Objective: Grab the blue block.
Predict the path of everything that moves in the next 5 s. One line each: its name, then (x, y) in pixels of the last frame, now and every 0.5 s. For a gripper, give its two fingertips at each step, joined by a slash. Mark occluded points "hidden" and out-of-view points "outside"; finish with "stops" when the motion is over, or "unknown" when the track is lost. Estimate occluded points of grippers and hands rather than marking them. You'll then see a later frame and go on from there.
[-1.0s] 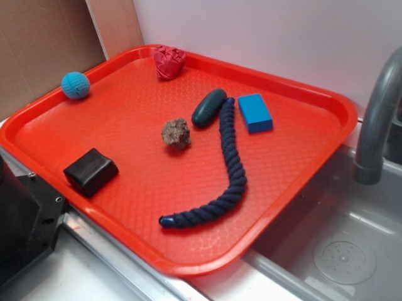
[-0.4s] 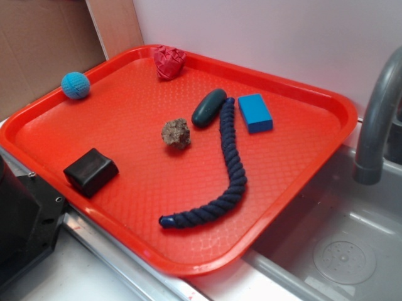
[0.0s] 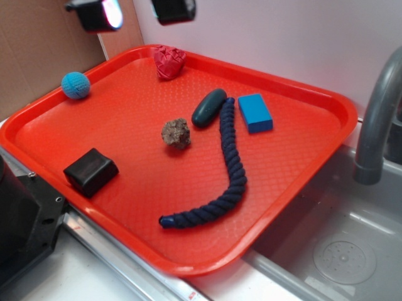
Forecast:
blue rectangular block: (255, 114) (255, 114) (255, 114) (255, 114) (255, 114) (264, 115) (290, 128) (291, 128) (291, 128) (284, 128) (264, 127)
robot's right gripper: (119, 31)/(177, 20) (156, 54)/(214, 51) (218, 94)/(272, 92) (239, 109)/(290, 110) (245, 121)/(293, 123) (258, 124)/(290, 126) (278, 119)/(299, 126) (251, 87)/(287, 97) (273, 120)/(320, 132) (277, 128)/(322, 140) (261, 117)/(292, 128)

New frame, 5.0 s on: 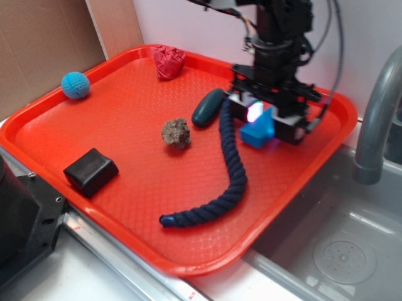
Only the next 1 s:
blue rectangular block: (264, 127) (210, 37) hidden
robot's right gripper: (261, 117)/(292, 128) (180, 14)/(210, 21) outside

